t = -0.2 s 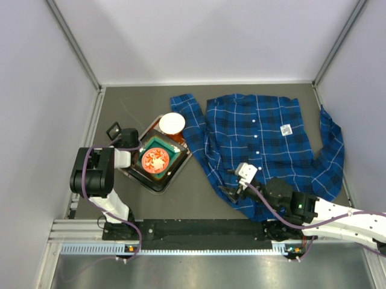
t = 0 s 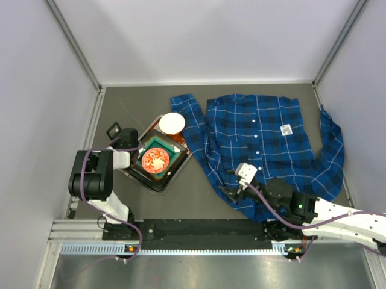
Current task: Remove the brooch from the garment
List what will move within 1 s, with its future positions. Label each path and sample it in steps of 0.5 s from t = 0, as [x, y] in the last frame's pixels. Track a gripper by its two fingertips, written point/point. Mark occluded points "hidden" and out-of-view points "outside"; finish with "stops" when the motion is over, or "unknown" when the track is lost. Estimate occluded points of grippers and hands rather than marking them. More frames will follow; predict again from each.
left gripper: [125, 134]/[116, 139] [146, 118]/[138, 129] [166, 103]/[161, 118]
right gripper: [220, 187]/[227, 172] [232, 184]/[233, 168] [244, 181]/[239, 164]

